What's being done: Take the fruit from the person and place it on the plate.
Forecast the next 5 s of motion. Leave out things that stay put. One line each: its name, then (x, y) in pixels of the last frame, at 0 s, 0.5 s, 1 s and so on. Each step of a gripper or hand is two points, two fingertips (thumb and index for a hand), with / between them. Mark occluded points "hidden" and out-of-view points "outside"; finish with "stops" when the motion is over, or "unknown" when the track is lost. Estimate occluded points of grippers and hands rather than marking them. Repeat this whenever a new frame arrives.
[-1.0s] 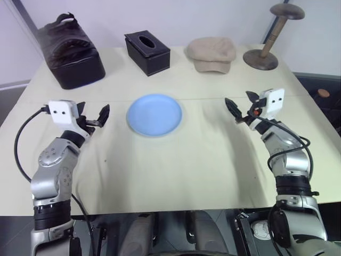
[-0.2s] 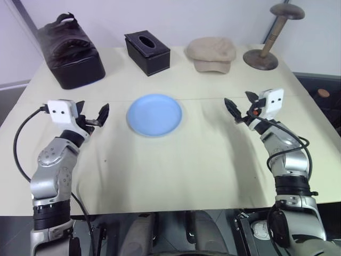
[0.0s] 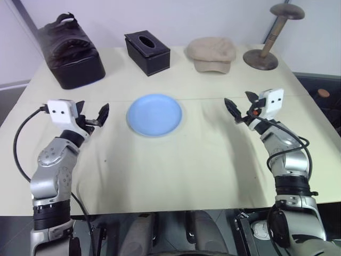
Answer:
yellow banana: hidden hidden (267, 71) (235, 79) (233, 79) (233, 79) (233, 78) (211, 80) (164, 95) (147, 110) (146, 113)
left gripper: (85, 101)/(109, 103) (85, 101)/(109, 103) (85, 101)/(109, 103) (96, 95)/(117, 105) (119, 89)/(134, 111) (130, 94)/(142, 118) (129, 97)/(141, 120) (119, 100)/(134, 120) (105, 102)/(123, 120) (101, 100)/(120, 116) (98, 97)/(118, 111)
right gripper: (224, 98)/(245, 91) (224, 98)/(245, 91) (224, 98)/(245, 91) (224, 97)/(244, 91) (223, 98)/(243, 92) (221, 92)/(241, 85) (217, 77)/(235, 73) (199, 81)/(213, 78) (154, 97)/(167, 94) (147, 100)/(162, 94) (179, 84)/(197, 74)
human hand: outside outside (279, 44)/(275, 42) (242, 50)/(239, 47) (241, 51)/(238, 48) (240, 50)/(238, 48) (240, 47)/(237, 45) (238, 41)/(234, 42) outside outside outside

